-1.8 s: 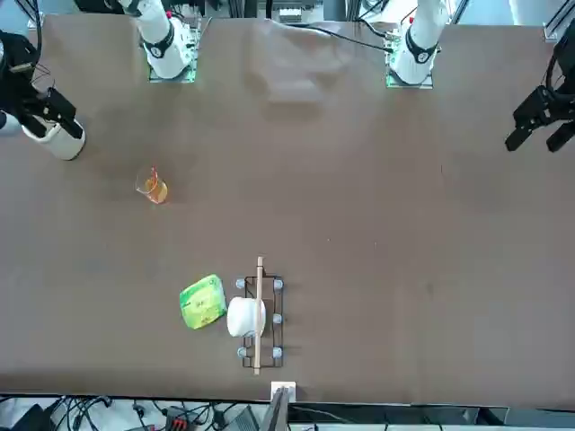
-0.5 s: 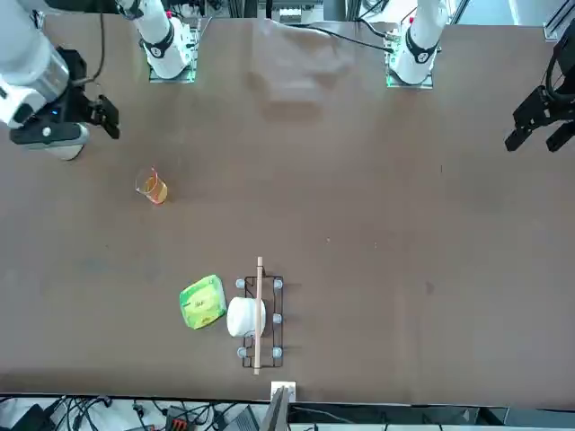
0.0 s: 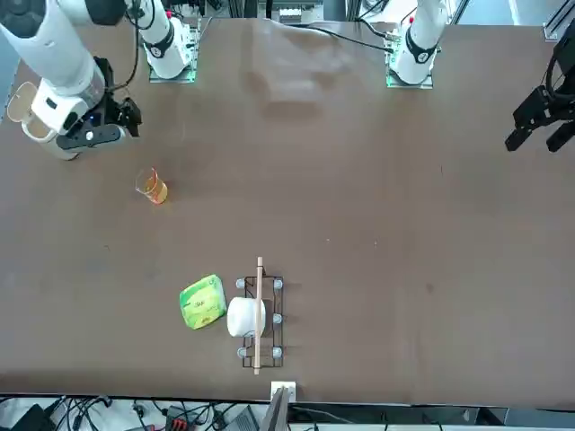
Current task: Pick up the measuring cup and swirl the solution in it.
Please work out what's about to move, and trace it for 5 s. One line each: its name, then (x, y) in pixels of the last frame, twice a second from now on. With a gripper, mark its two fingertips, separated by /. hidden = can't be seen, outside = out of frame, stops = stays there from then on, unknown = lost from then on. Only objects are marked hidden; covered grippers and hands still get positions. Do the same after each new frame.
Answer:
left gripper: (137, 136)/(111, 136) (157, 136)/(137, 137) (167, 151)/(148, 152) (172, 154)/(154, 155) (169, 157)/(153, 160) (168, 160)/(153, 163) (167, 164)/(153, 166) (166, 166)/(153, 168) (164, 167)/(154, 169) stops

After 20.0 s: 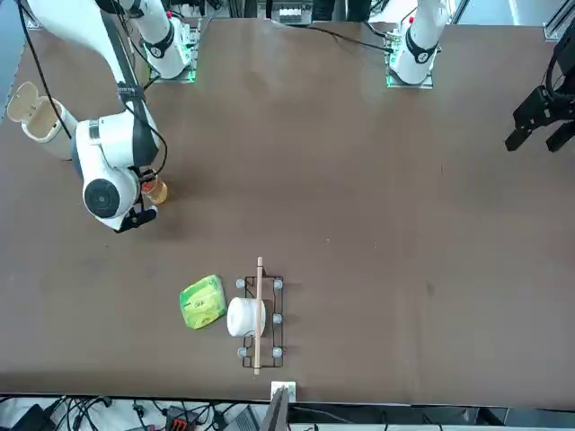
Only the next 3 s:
left gripper: (154, 175)/(150, 178) (160, 178)/(157, 181) (166, 181)/(164, 185) (168, 183)/(167, 188) (169, 183)/(169, 191) (158, 177)/(159, 187) (123, 174)/(126, 187)

